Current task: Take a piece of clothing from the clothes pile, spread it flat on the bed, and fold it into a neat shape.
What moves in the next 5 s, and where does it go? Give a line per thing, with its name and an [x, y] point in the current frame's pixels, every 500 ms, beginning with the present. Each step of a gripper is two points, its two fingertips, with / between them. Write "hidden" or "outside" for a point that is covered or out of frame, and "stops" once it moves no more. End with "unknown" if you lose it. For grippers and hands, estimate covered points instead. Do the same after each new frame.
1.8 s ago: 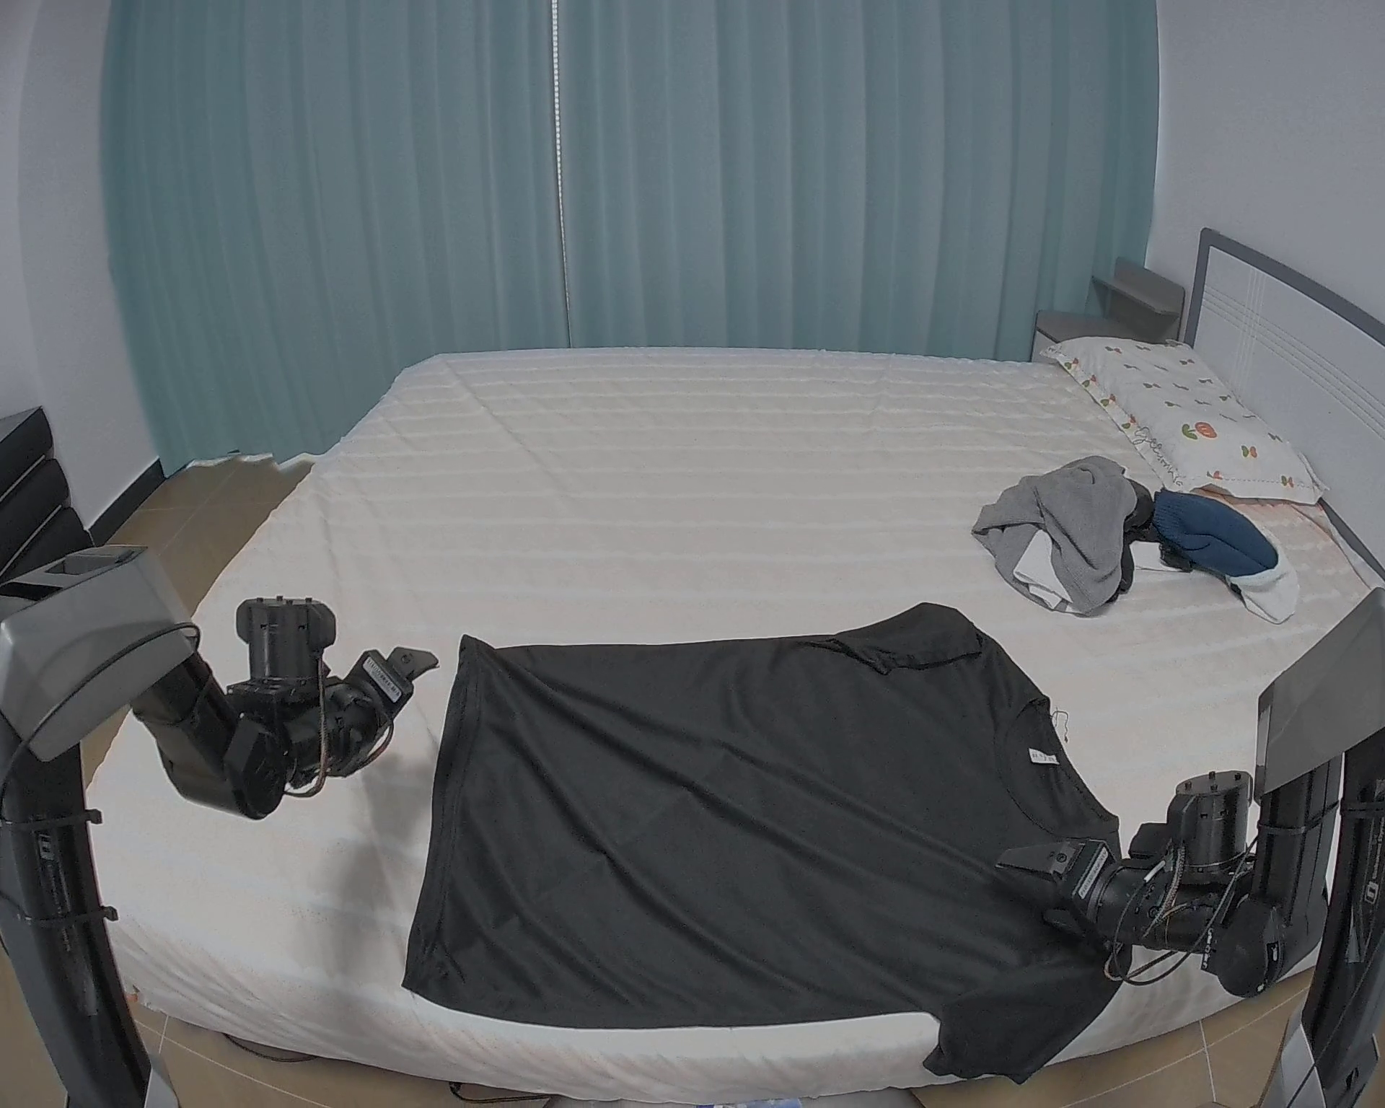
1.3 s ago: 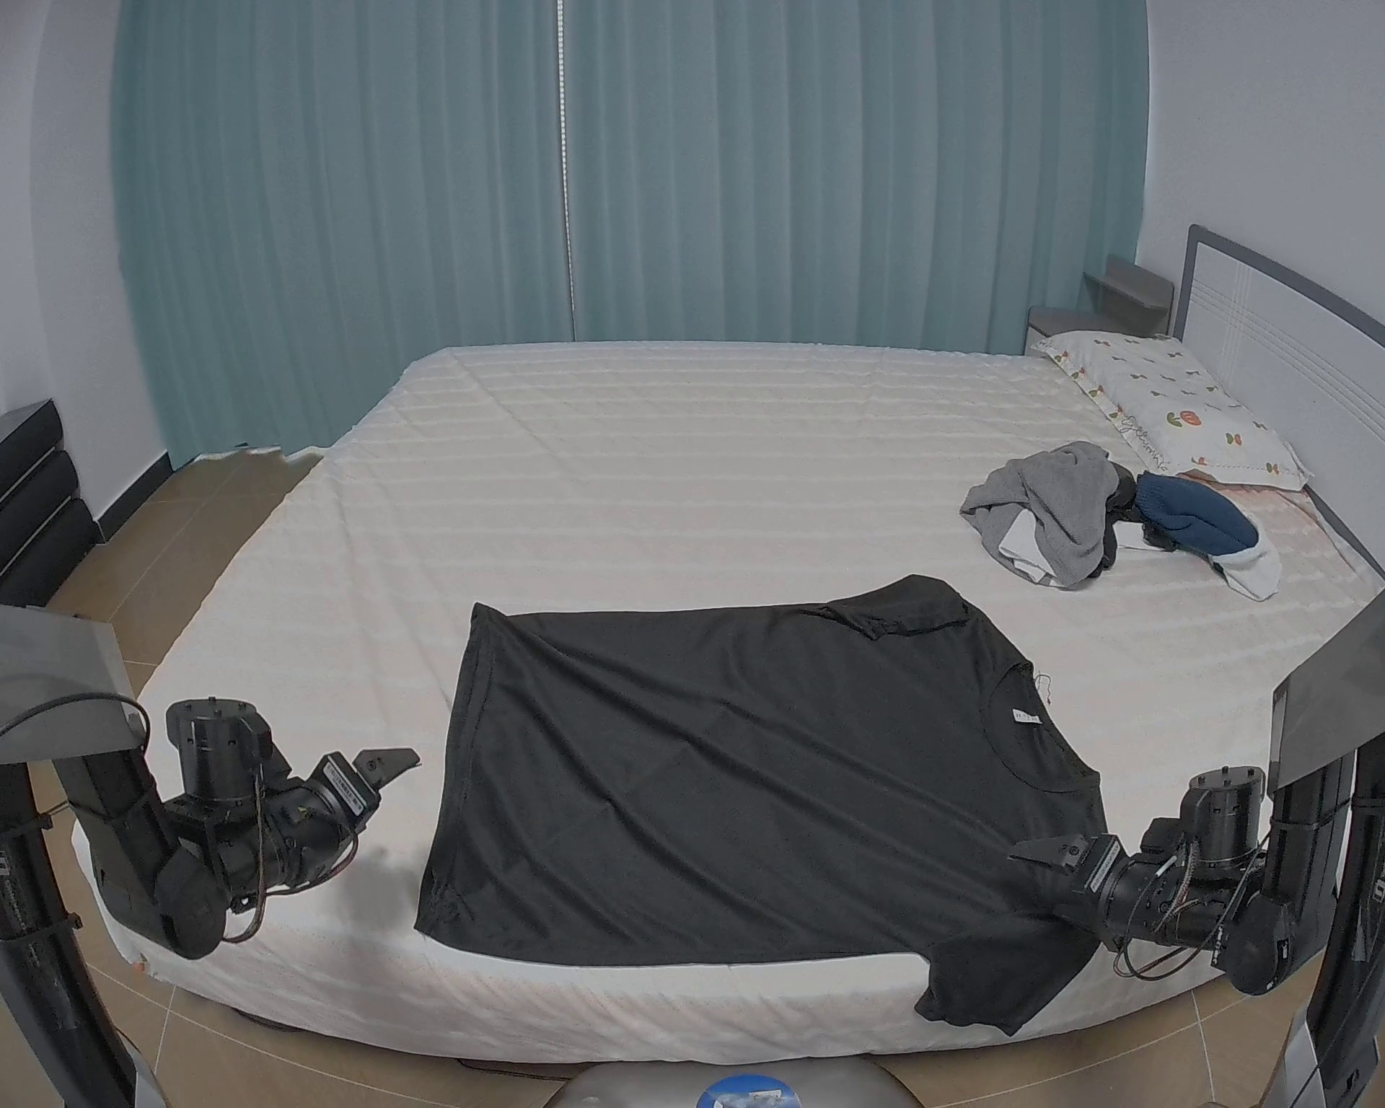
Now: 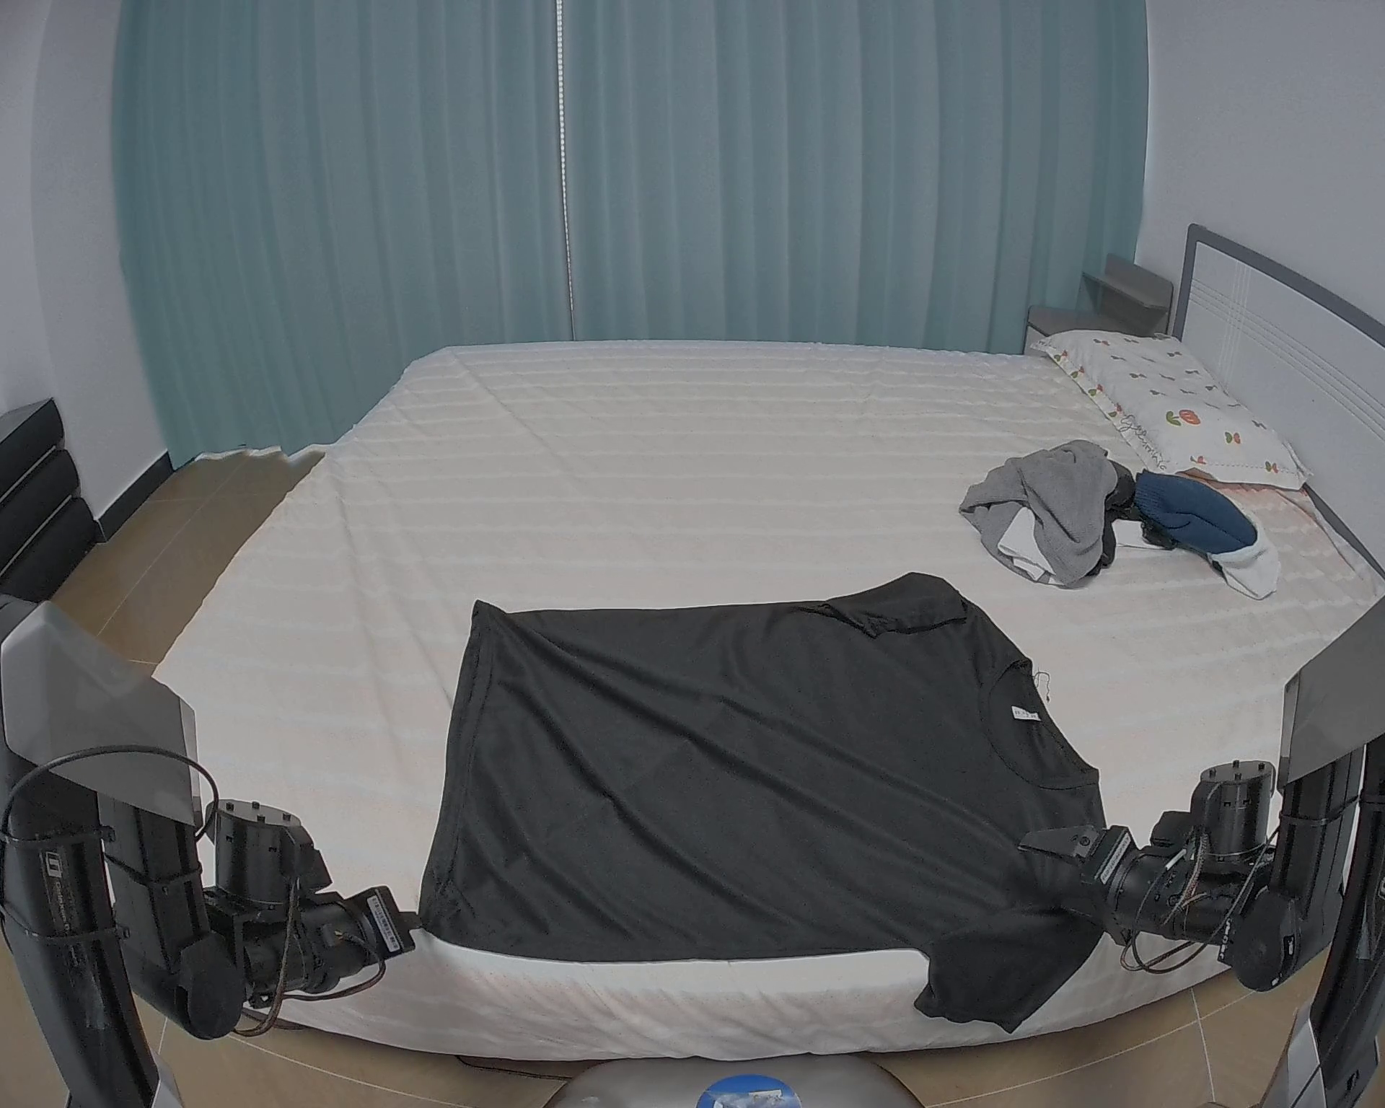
robot's left gripper: [410, 927]/[414, 926] [396, 899]/[417, 890] [397, 852]/[473, 847] [418, 877]/[493, 893] [425, 900]/[499, 917] [433, 949]/[437, 950] [415, 955]/[419, 956] [390, 955]/[461, 953] [430, 927]/[491, 892] [428, 921]/[495, 888] [445, 915]/[449, 913]

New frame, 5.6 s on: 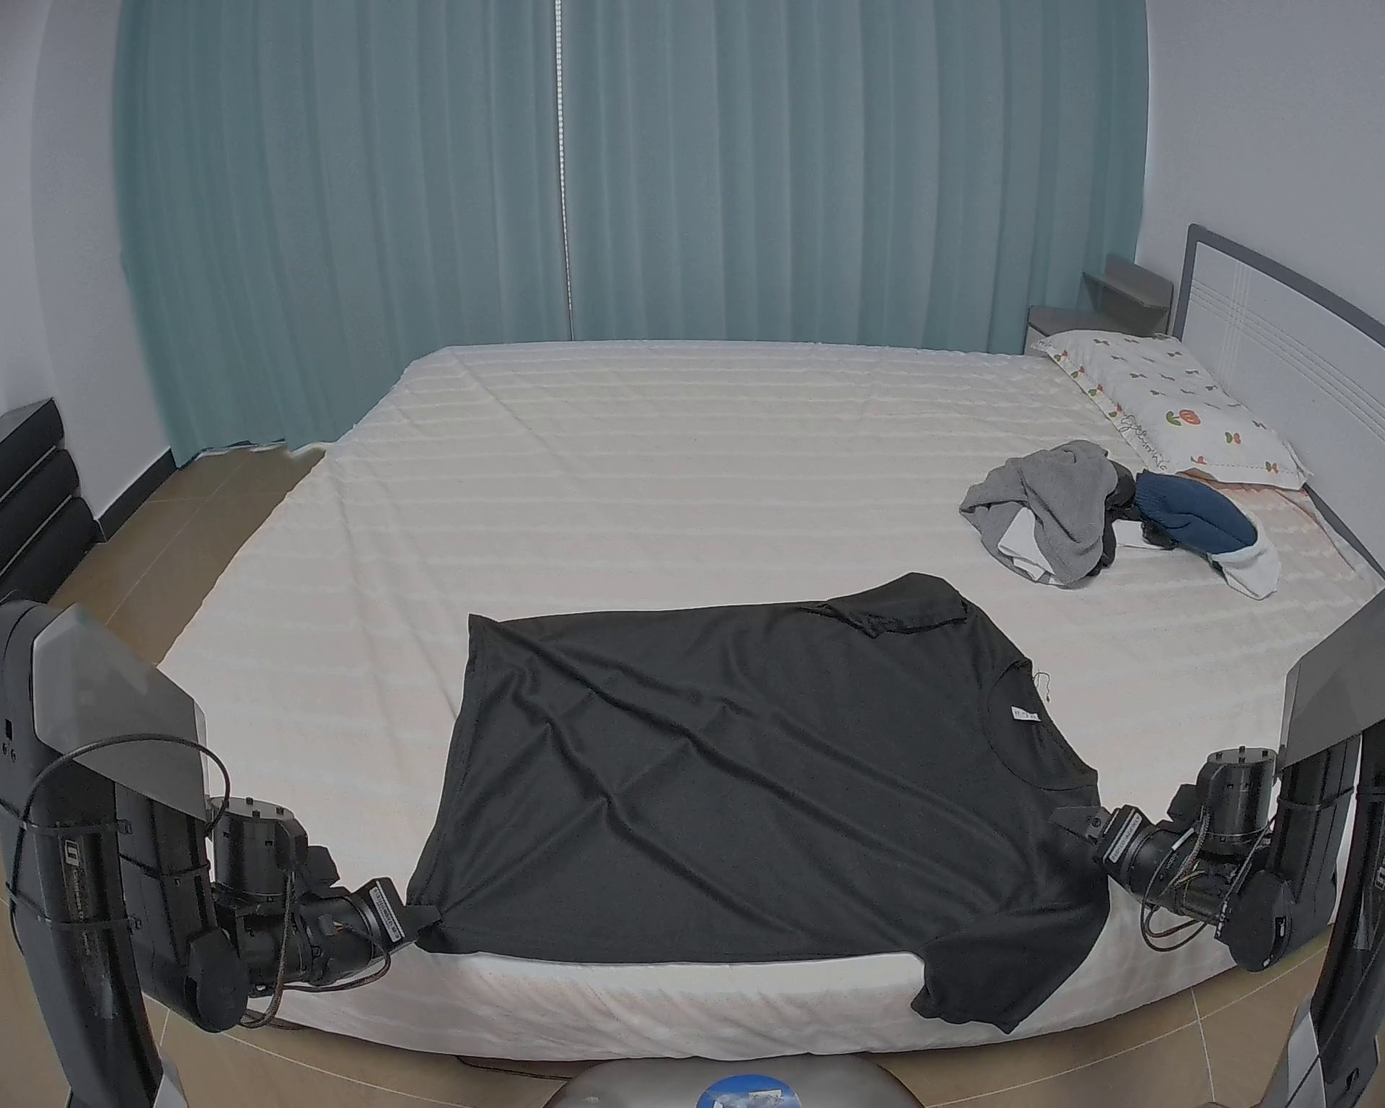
robot's left gripper: [431, 916]/[435, 914] [432, 915]/[436, 913] [432, 915]/[436, 912] [432, 914]/[436, 912] [432, 914]/[436, 912] [433, 915]/[437, 912] [433, 915]/[437, 913] [433, 915]/[437, 912] [432, 915]/[436, 913] [421, 921]/[425, 920] [396, 927]/[401, 926]
robot's right gripper: [1063, 809]/[1113, 855] [1058, 816]/[1098, 851] [1072, 801]/[1075, 804] [1050, 750]/[1057, 755] [1039, 760]/[1089, 804] [1027, 854]/[1082, 883] [1014, 874]/[1068, 898] [1066, 904]/[1069, 906] [1070, 901]/[1073, 903] [1080, 941]/[1083, 942] [1097, 979]/[1100, 979]

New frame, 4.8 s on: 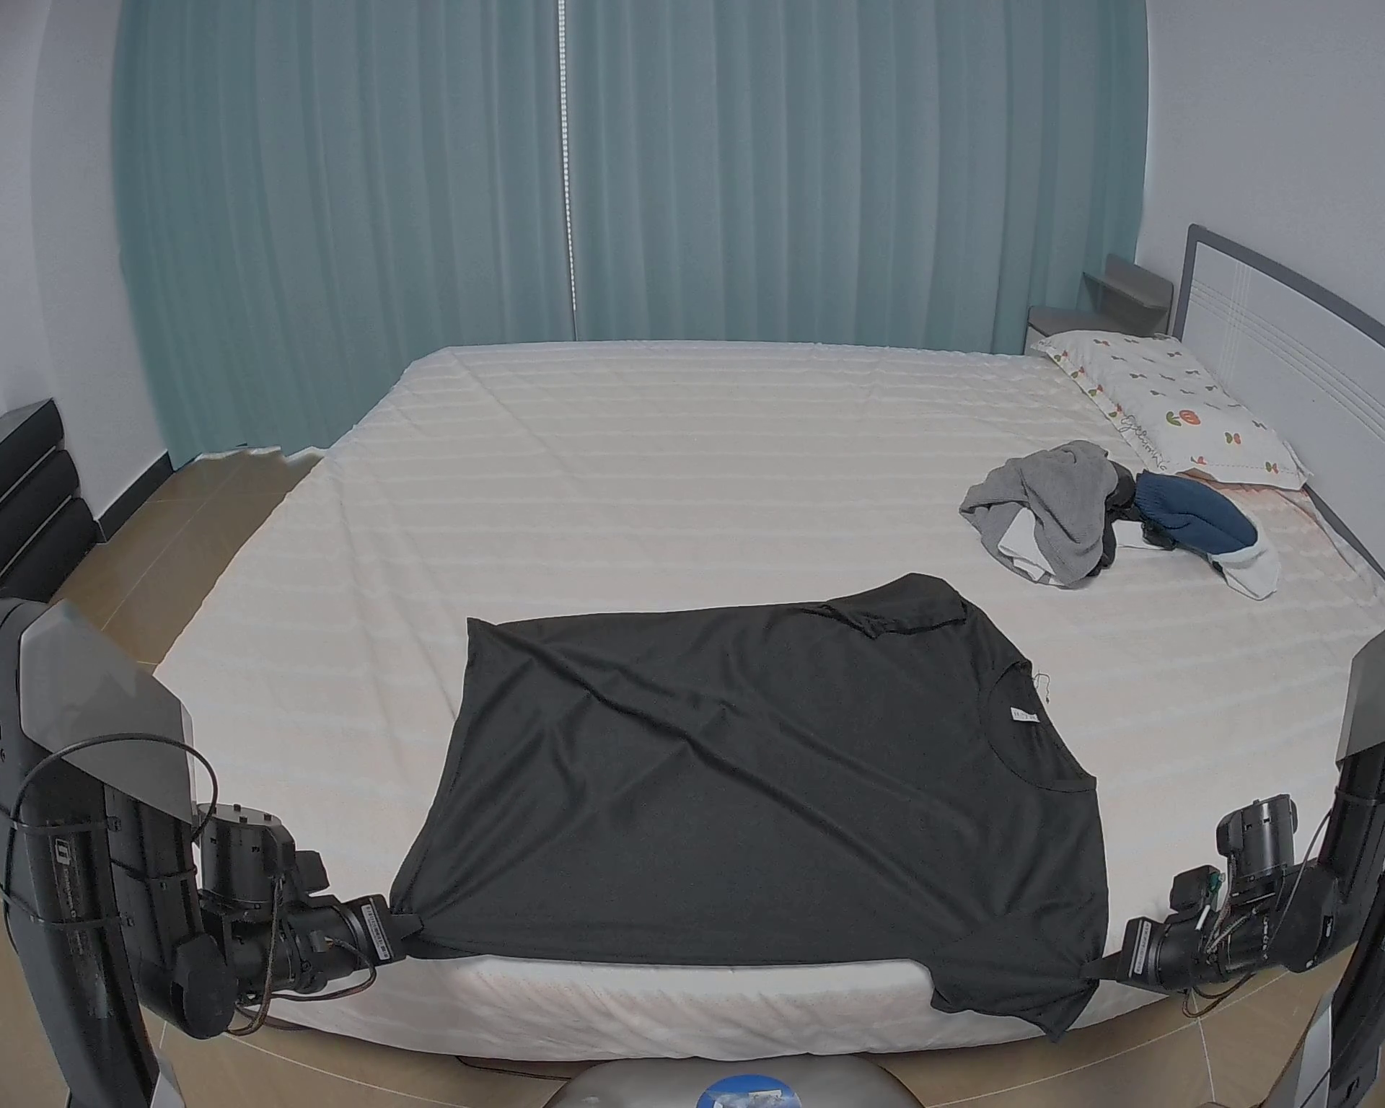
robot's left gripper: [407, 926]/[411, 924] [389, 938]/[394, 938] [376, 962]/[381, 963] [359, 986]/[364, 987] [359, 891]/[364, 890] [365, 811]/[370, 809] [377, 807]/[382, 805] [379, 809]/[383, 807] [356, 839]/[360, 837] [357, 872]/[362, 870] [379, 846]/[384, 843]
robot's right gripper: [1088, 971]/[1092, 971] [1103, 992]/[1107, 993] [1114, 1006]/[1118, 1006] [1126, 1022]/[1130, 1022] [1144, 919]/[1147, 919] [1133, 822]/[1136, 823] [1103, 800]/[1107, 801] [1091, 756]/[1094, 758] [1149, 788]/[1152, 790] [1160, 848]/[1164, 849] [1134, 812]/[1137, 813]

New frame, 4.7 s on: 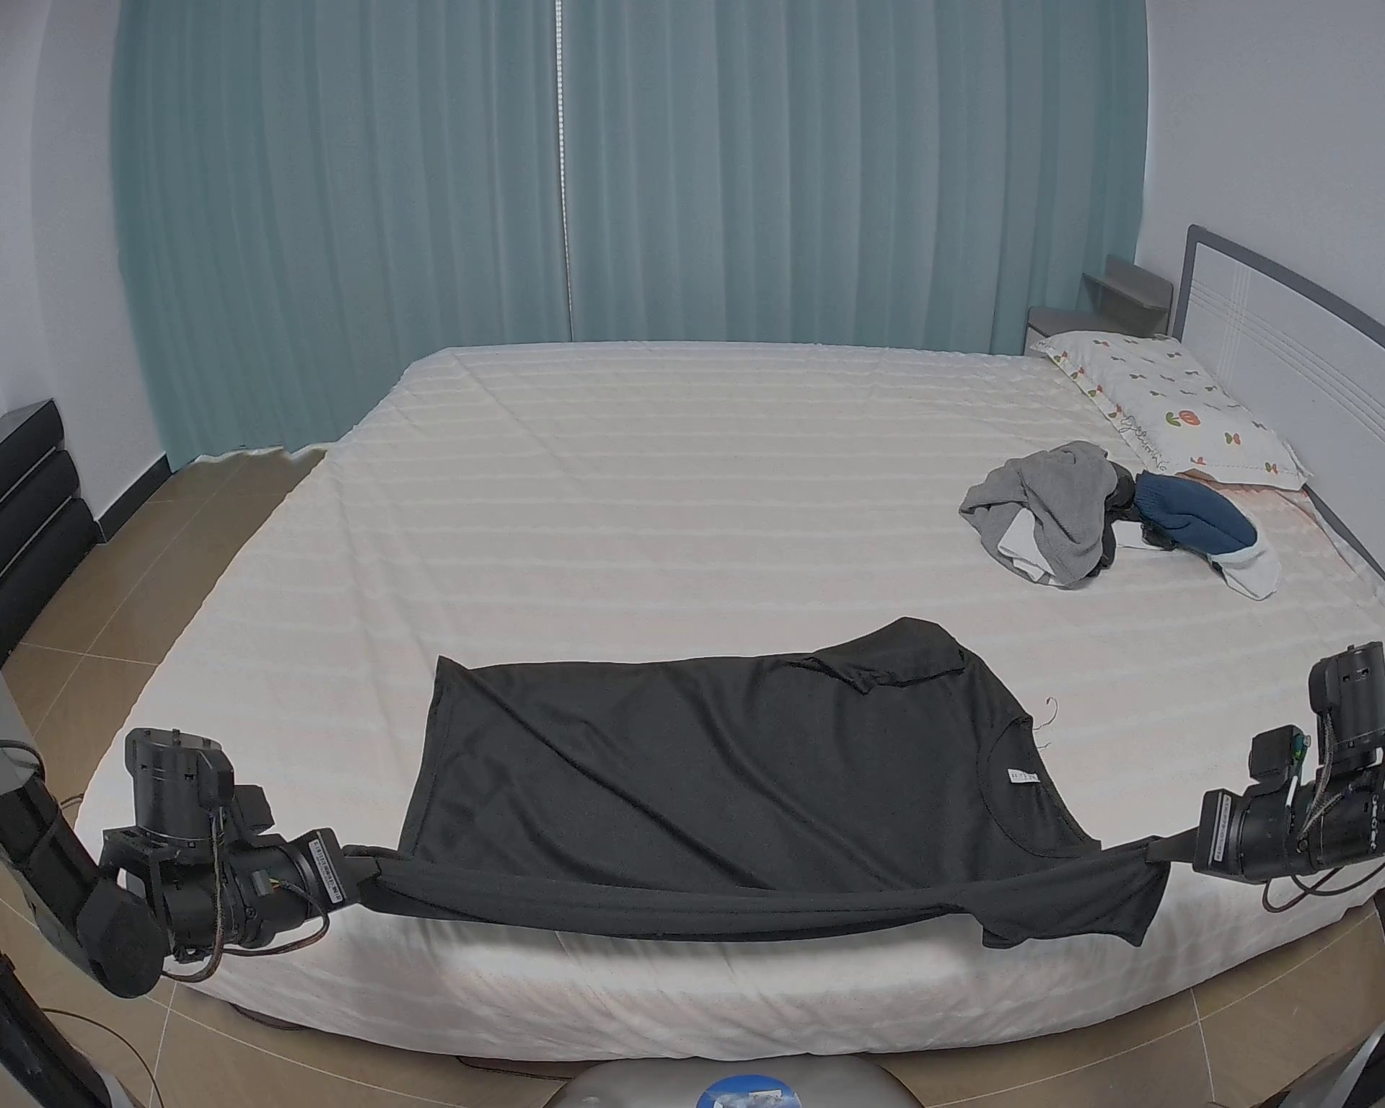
black T-shirt: [751, 794] [749, 792] [748, 790] [747, 788] [747, 787] [718, 788] [681, 796] [669, 801] stops
robot's left gripper: [369, 870]/[374, 868] [391, 811]/[396, 808] [414, 806]/[418, 803] [396, 829]/[459, 780] [366, 840]/[431, 776] [371, 872]/[437, 804] [351, 851]/[415, 783] [351, 857]/[419, 796] [346, 856]/[415, 800] [353, 806]/[407, 734] [354, 753]/[390, 673]
robot's right gripper: [1154, 838]/[1157, 838] [1108, 794]/[1112, 796] [1066, 785]/[1070, 787] [1022, 769]/[1086, 804] [1050, 767]/[1109, 819] [1059, 788]/[1108, 844] [1036, 805]/[1082, 869] [1018, 802]/[1062, 866] [997, 840]/[1044, 897] stops

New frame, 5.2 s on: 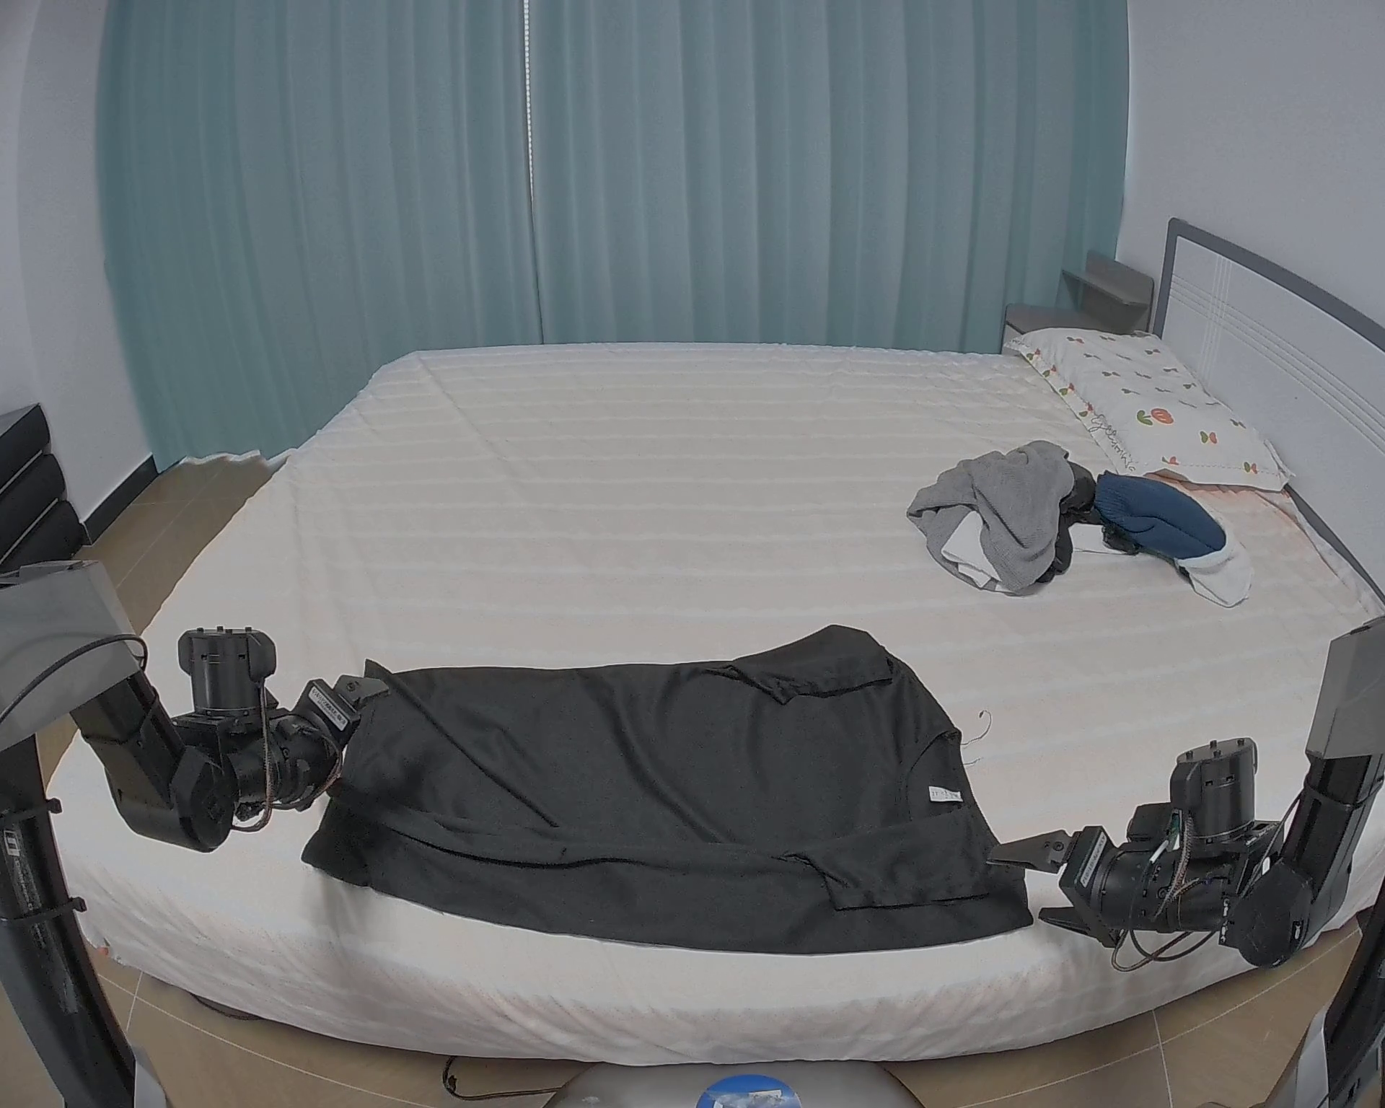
robot's left gripper: [332, 766]/[380, 696] [319, 798]/[378, 737] [357, 785]/[363, 779] [330, 758]/[333, 754] [328, 757]/[331, 753] [328, 757]/[331, 753] [328, 757]/[331, 753] [327, 757]/[331, 753] [315, 768]/[319, 765] [277, 808]/[281, 805] [290, 783]/[298, 779]
robot's right gripper: [996, 846]/[1044, 903] [997, 845]/[1044, 902] [1002, 832]/[1050, 889] [989, 788]/[1041, 840] [938, 752]/[996, 793] [907, 767]/[970, 796] [911, 779]/[969, 805] [954, 802]/[957, 804] [987, 789]/[991, 791] [1029, 803]/[1032, 805] [1032, 814]/[1035, 815]

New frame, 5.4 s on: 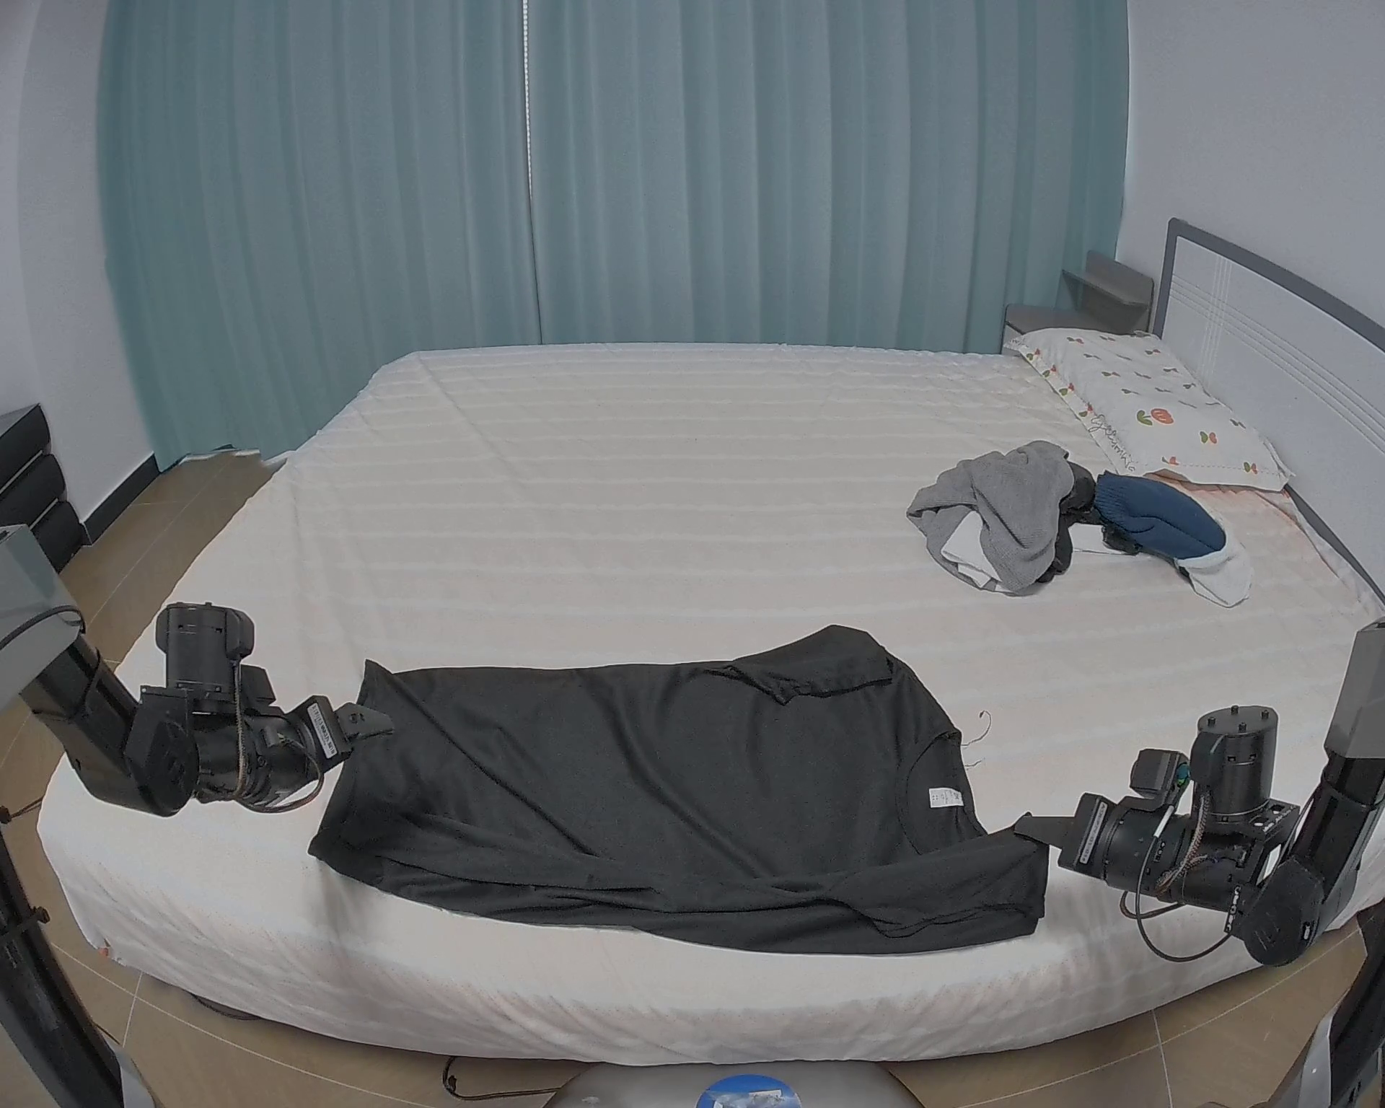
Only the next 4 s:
black T-shirt: [673, 799] [673, 799] [673, 799] [673, 799] [670, 799] [665, 803] [660, 811] [653, 825] [649, 838]
robot's left gripper: [327, 772]/[397, 728] [360, 792]/[432, 769] [366, 802]/[386, 797] [354, 797]/[358, 796] [305, 791]/[309, 790] [260, 822]/[264, 821] [238, 851]/[242, 851] [236, 891]/[241, 891] [242, 914]/[247, 915]
robot's right gripper: [1022, 814]/[1025, 816] [1008, 808]/[1012, 810] [1006, 810]/[1010, 811] [1007, 809]/[1010, 810] [1020, 796]/[1023, 797] [1042, 810]/[1045, 811] [1056, 838]/[1059, 839] [1063, 880]/[1067, 881] [1067, 880]/[1070, 880]

